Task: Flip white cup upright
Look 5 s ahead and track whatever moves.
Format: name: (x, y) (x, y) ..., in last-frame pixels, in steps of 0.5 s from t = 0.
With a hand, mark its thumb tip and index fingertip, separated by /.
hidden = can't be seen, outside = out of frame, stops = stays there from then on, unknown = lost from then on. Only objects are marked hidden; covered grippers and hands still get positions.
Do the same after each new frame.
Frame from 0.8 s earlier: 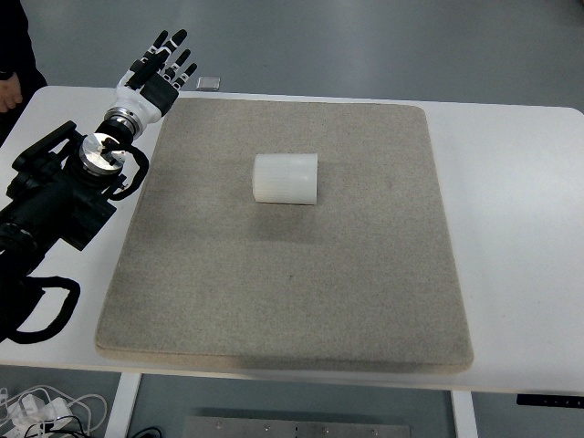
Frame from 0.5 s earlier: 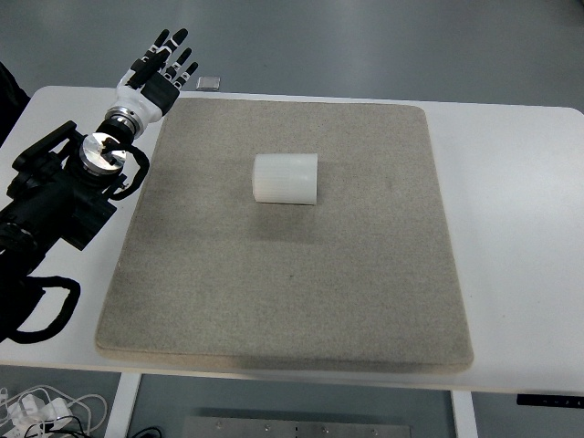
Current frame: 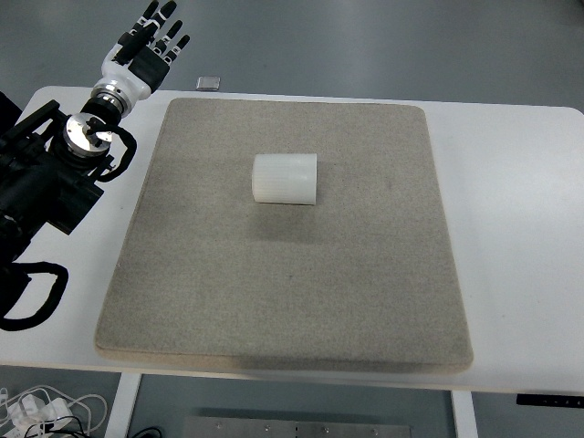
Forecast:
white mug: (285, 179) (285, 179) (285, 179) (285, 179) (285, 179) (285, 179) (285, 179) (281, 181) (282, 173) (293, 150) (313, 112)
black and white robot hand: (173, 4)/(155, 2) (235, 38)/(215, 12) (276, 81)/(276, 25) (268, 146)/(297, 81) (270, 171)/(306, 109) (276, 186)/(314, 130) (281, 199)/(321, 147) (281, 205)/(322, 160) (285, 195)/(318, 155) (295, 167)/(319, 130) (312, 126)/(325, 88)

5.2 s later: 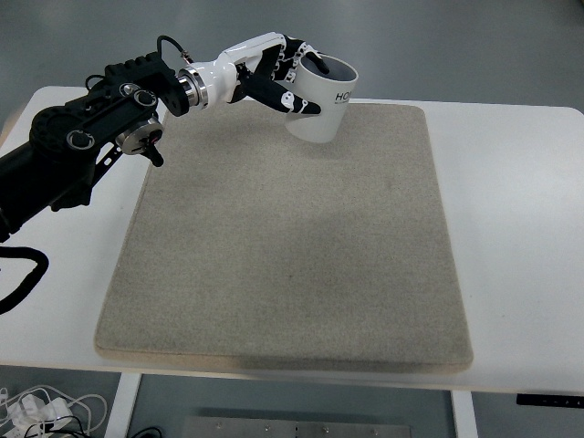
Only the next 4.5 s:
white mug: (320, 98) (305, 99) (287, 118) (280, 131) (279, 132) (273, 136) (264, 141) (259, 144) stops
black and white robot hand: (318, 110)/(328, 71) (304, 116)/(307, 76) (288, 136)/(287, 97) (281, 148)/(279, 104) (280, 149)/(277, 93) (279, 135)/(272, 70) (279, 110)/(267, 40) (281, 75)/(262, 0) outside outside

